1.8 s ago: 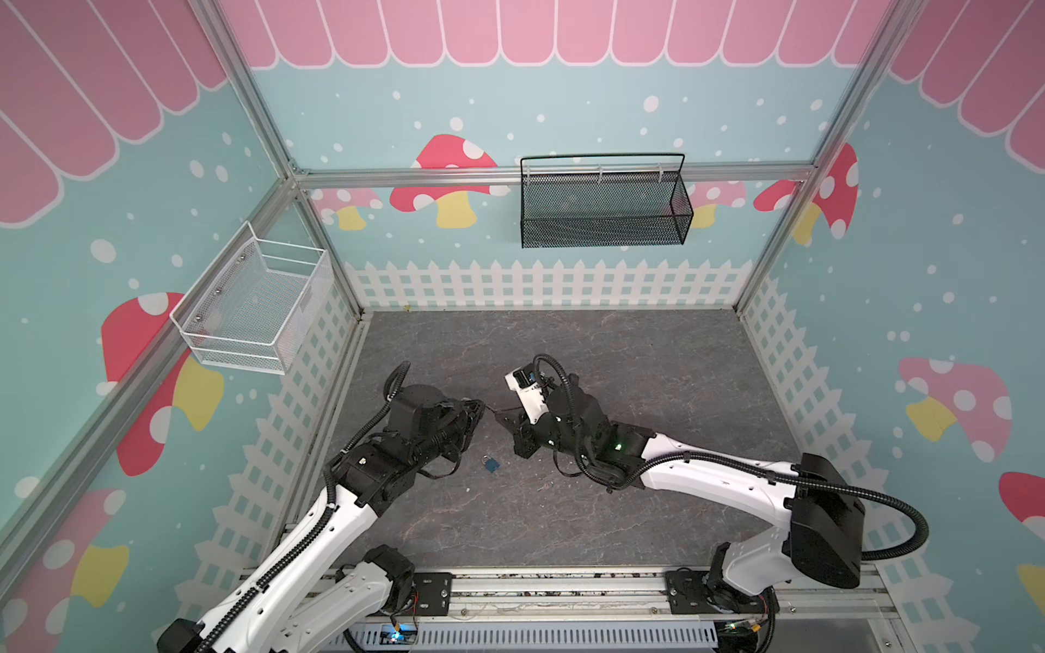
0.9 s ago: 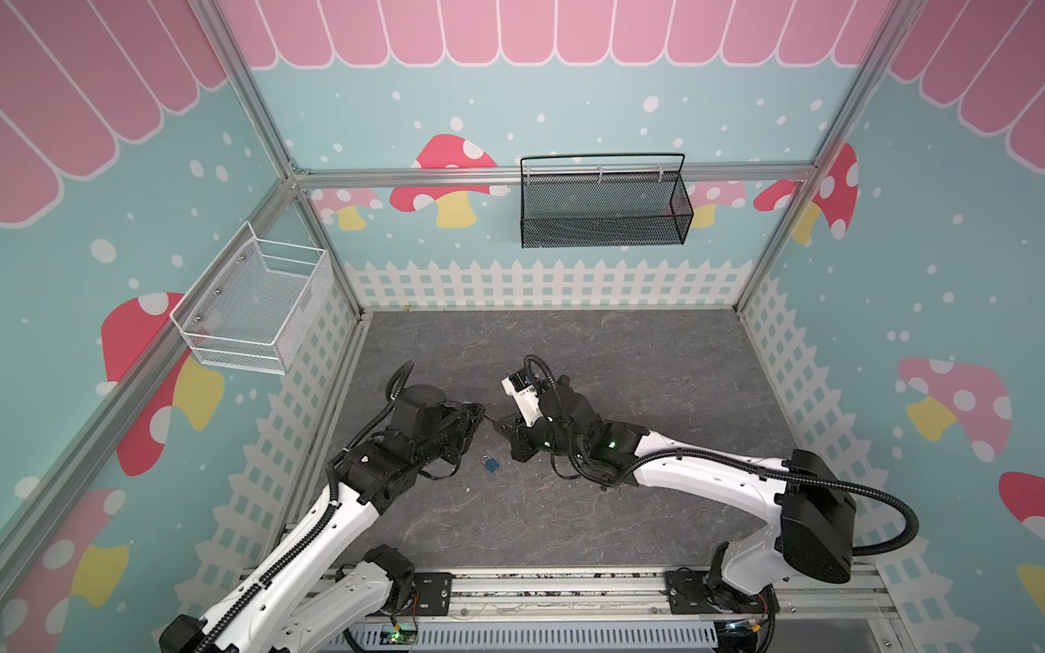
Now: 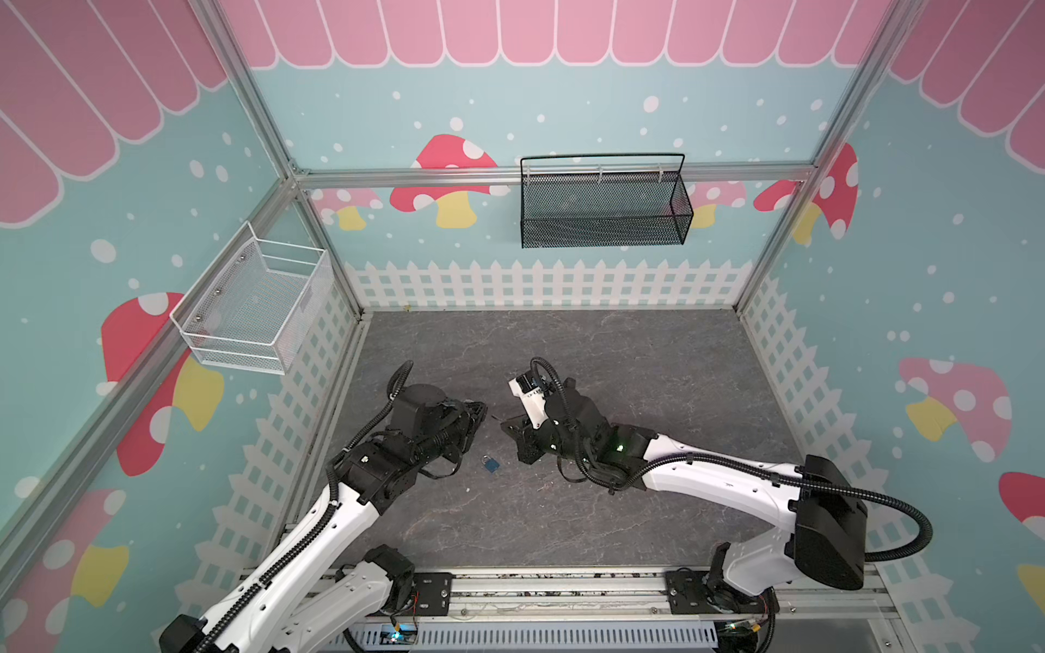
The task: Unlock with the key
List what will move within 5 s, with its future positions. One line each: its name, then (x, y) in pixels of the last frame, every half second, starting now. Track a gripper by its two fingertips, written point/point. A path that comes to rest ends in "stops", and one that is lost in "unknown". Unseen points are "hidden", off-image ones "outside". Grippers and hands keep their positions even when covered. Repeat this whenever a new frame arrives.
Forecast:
black padlock: (483, 408) (484, 407) (485, 406) (485, 404) (487, 400) (491, 397) stops
robot's left gripper: (480, 417)/(483, 408) (480, 417)/(483, 408) (481, 417)/(484, 407) (484, 415)/(486, 406) (484, 403)/(485, 393) (484, 397)/(486, 388) (502, 406)/(502, 406) (483, 407)/(488, 393) (492, 413)/(503, 385) stops
robot's right gripper: (503, 424)/(503, 424) (499, 422)/(499, 422) (498, 422)/(498, 422) (499, 417)/(499, 417) (493, 405)/(494, 405) (494, 398)/(494, 398) (502, 398)/(502, 398) (515, 413)/(515, 413) stops

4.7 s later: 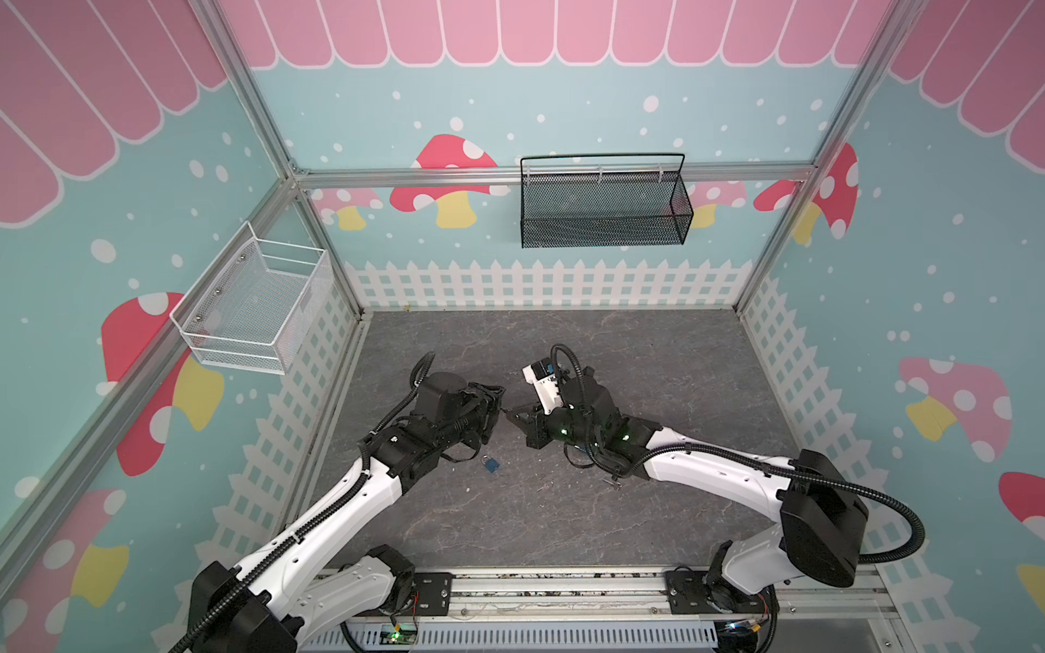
black padlock: (498, 393) (497, 398) (497, 399) (499, 395) (502, 393) (507, 390) (506, 390) (498, 390) (516, 403) stops
robot's left gripper: (497, 414)/(503, 390) (497, 412)/(501, 392) (498, 409)/(500, 398) (500, 403)/(503, 393) (503, 400)/(506, 389) (511, 396)/(513, 386) (507, 394)/(510, 384) (481, 382)/(489, 376) (521, 404)/(530, 410) (525, 398)/(534, 405) (524, 396)/(534, 403)
robot's right gripper: (509, 413)/(509, 413) (507, 415)/(507, 415) (506, 415)/(506, 415) (503, 409)/(503, 409) (504, 403)/(504, 403) (512, 402)/(513, 402) (513, 402)/(515, 404) (535, 402)/(554, 400) (535, 385)/(560, 377) (516, 383)/(544, 371) (507, 393)/(535, 378)

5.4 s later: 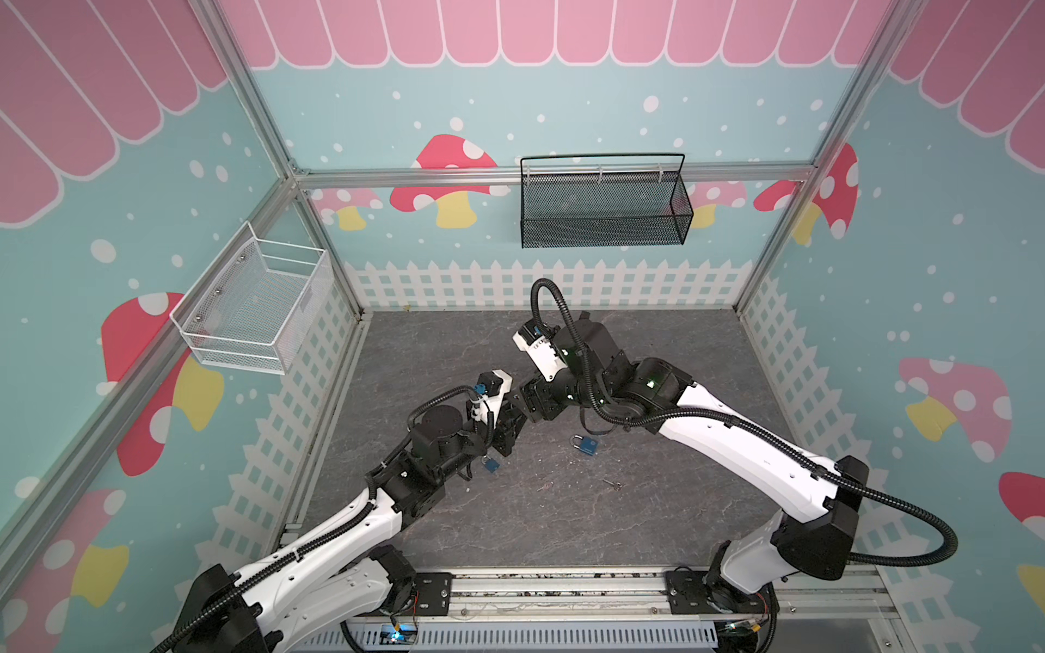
black padlock: (519, 403) (522, 402) (525, 401) (527, 400) (527, 390) (535, 382) (530, 398) (524, 413) stops
robot's left gripper: (524, 396)/(534, 403) (526, 396)/(535, 404) (526, 396)/(536, 403) (526, 397)/(535, 405) (526, 389)/(535, 396) (536, 379)/(546, 381) (528, 400)/(538, 400) (521, 411)/(531, 411) (517, 415)/(528, 414) (508, 405)/(526, 403) (492, 414)/(510, 408)
robot's right gripper: (508, 393)/(536, 377) (512, 402)/(539, 384) (515, 385)/(544, 370) (527, 381)/(556, 368) (542, 392)/(570, 379) (580, 395)/(609, 390) (590, 396)/(618, 395) (589, 398)/(616, 397) (587, 400)/(614, 399) (582, 410)/(607, 408) (556, 475)/(575, 471)

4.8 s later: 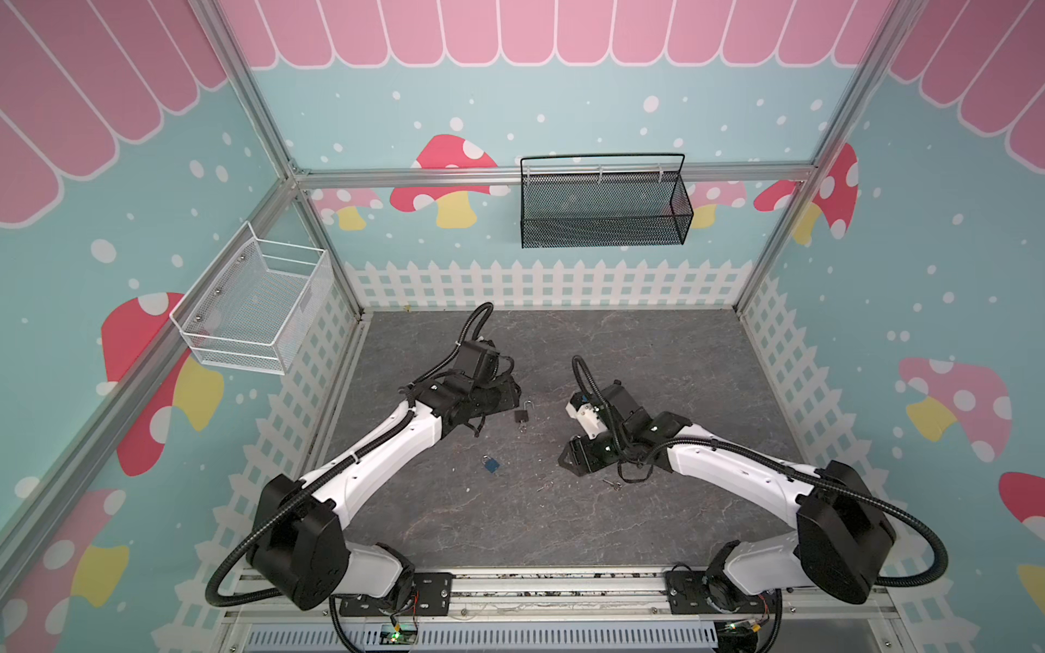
small silver key: (545, 485) (545, 485) (545, 485) (545, 484) (540, 473) (526, 437) (521, 417) (520, 415) (523, 413) (540, 403) (540, 396)
robot's left gripper: (501, 396)/(519, 391) (485, 425)/(501, 417) (481, 425)/(496, 416) (479, 424)/(495, 415) (477, 421)/(489, 409) (500, 413)/(510, 403) (513, 411)/(521, 406) (519, 406)/(519, 405) (519, 405)/(519, 405) (532, 386)/(532, 386) (542, 383)/(542, 383)
robot's right gripper: (559, 458)/(582, 454) (548, 479)/(562, 475) (542, 483)/(552, 479) (546, 484)/(548, 483) (541, 474)/(541, 474) (530, 437)/(531, 437) (523, 419)/(523, 419) (521, 416)/(521, 416) (521, 416)/(529, 414) (540, 409)/(545, 405) (540, 403)/(542, 401)

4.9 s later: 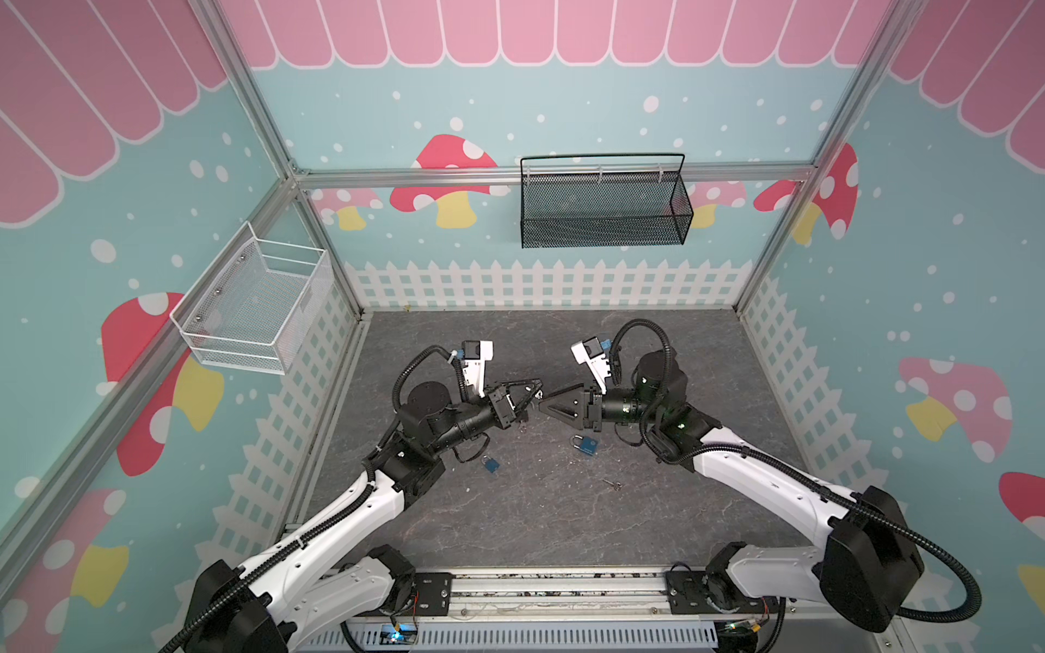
small silver key: (540, 397) (540, 395) (539, 398) (542, 410) (544, 436) (543, 445) (545, 442) (549, 444) (547, 446) (537, 437) (527, 428)
robot's left gripper: (541, 383)/(541, 383) (544, 383)/(544, 383) (543, 382)/(543, 382) (514, 372)/(527, 372) (475, 439)/(497, 428) (475, 470)/(497, 456) (482, 471)/(501, 462) (490, 466)/(502, 461) (492, 465)/(498, 463) (494, 432)/(499, 428) (497, 416)/(501, 411)
robot's right gripper: (541, 405)/(543, 402) (540, 399)/(541, 397) (539, 397)/(539, 397) (543, 403)/(543, 403) (550, 442)/(550, 442) (547, 452)/(547, 452) (551, 446)/(551, 446) (555, 448)/(555, 448) (554, 450)/(554, 450) (551, 447)/(551, 447) (530, 431)/(530, 431)

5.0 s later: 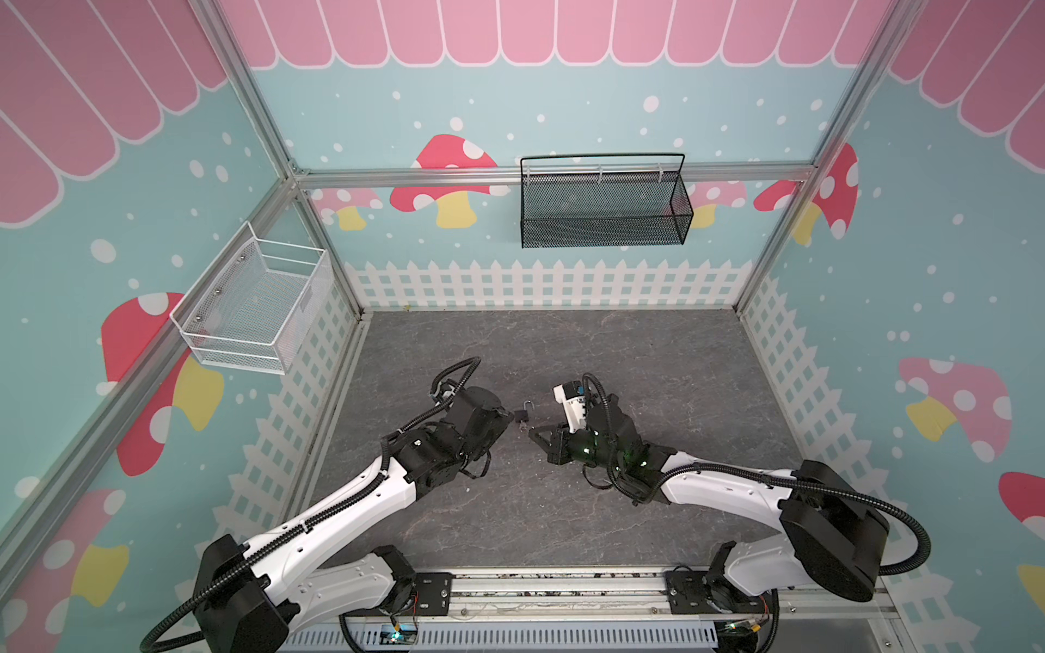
small silver key: (527, 428) (517, 424) (514, 421) (513, 418) (512, 417) (511, 417) (510, 414) (508, 407) stops
robot's left gripper: (497, 416)/(501, 411) (500, 414)/(503, 409) (500, 410)/(503, 405) (502, 407)/(505, 402) (501, 407)/(504, 402) (500, 407)/(503, 402) (501, 406)/(503, 400) stops
robot's right gripper: (530, 431)/(530, 431) (519, 425)/(519, 425) (518, 422)/(518, 422) (516, 420)/(516, 420) (516, 421)/(517, 421) (516, 420)/(516, 420) (514, 416)/(514, 416) (511, 411)/(511, 411) stops

